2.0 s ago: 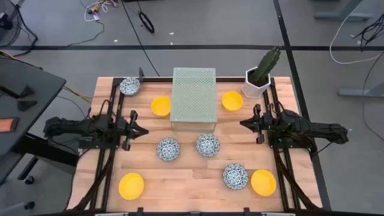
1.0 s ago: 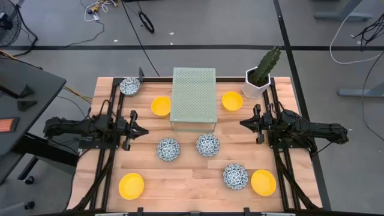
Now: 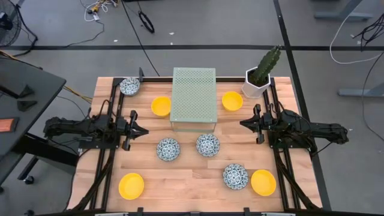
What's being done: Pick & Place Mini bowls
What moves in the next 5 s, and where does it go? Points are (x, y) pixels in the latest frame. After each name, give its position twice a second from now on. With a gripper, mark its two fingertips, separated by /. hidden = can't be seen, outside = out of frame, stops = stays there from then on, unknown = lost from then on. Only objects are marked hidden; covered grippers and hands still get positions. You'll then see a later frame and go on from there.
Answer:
robot's right gripper: (240, 123)/(240, 122) (240, 123)/(240, 122) (240, 123)/(240, 122) (240, 123)/(240, 122) (240, 123)/(240, 122) (240, 123)/(240, 122) (241, 122)/(241, 121) (254, 114)/(253, 113) (289, 99)/(288, 98) (313, 86)/(312, 85) (338, 64)/(337, 63)

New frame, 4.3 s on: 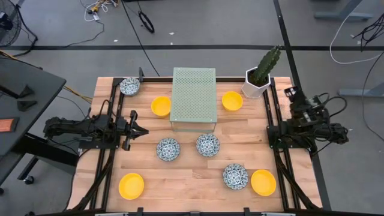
robot's right gripper: (301, 91)/(301, 90) (325, 75)/(325, 73) (348, 48)/(347, 47) (344, 40)/(343, 39) (305, 60)/(304, 59) (291, 88)/(291, 87) (280, 98)/(279, 96) (278, 98)/(277, 96) (278, 98)/(277, 97) (279, 104)/(278, 102) (267, 119)/(266, 118)

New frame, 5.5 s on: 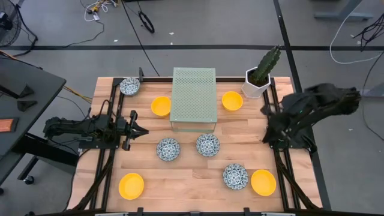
robot's right gripper: (264, 145)/(263, 144) (263, 155)/(262, 154) (263, 159)/(262, 158) (260, 162)/(259, 161) (261, 169)/(255, 162) (265, 179)/(258, 171) (261, 178)/(255, 170) (260, 175)/(256, 166) (260, 175)/(256, 167) (259, 172)/(257, 169) (259, 172)/(259, 172)

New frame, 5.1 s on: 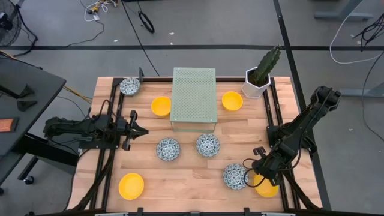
yellow mini bowl: (266, 184) (272, 194) (251, 178) (220, 145) (203, 104) (198, 77) (200, 71) (198, 65) (198, 60) (194, 53) (192, 58)
robot's right gripper: (261, 173)/(261, 173) (265, 181)/(265, 181) (247, 163)/(247, 163) (223, 131)/(223, 131) (209, 96)/(209, 96) (207, 72)/(207, 72) (210, 67)/(210, 67) (208, 63)/(208, 63) (210, 59)/(210, 59) (205, 50)/(205, 50) (203, 60)/(203, 60)

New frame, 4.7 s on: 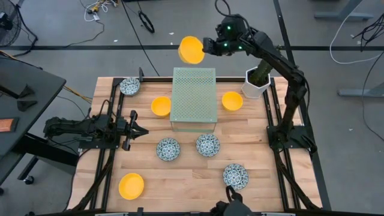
yellow mini bowl: (191, 50) (193, 63) (195, 76) stops
robot's right gripper: (202, 51)/(202, 51) (204, 65)/(204, 65) (206, 72)/(206, 72) (206, 75)/(206, 75) (206, 74)/(206, 74) (205, 74)/(205, 74) (204, 74)/(207, 73) (208, 66)/(212, 65) (216, 65)/(219, 63) (220, 71)/(222, 68) (234, 85)/(236, 82)

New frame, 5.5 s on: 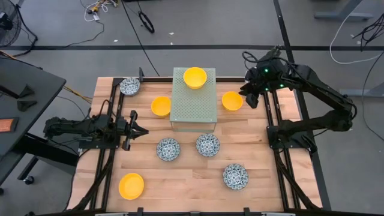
robot's right gripper: (238, 93)/(240, 90) (237, 101)/(237, 96) (236, 107)/(236, 102) (237, 111)/(236, 106) (240, 113)/(240, 109) (242, 109)/(239, 100) (246, 111)/(244, 101) (248, 115)/(245, 105) (244, 115)/(243, 105) (242, 115)/(240, 105) (243, 111)/(241, 102)

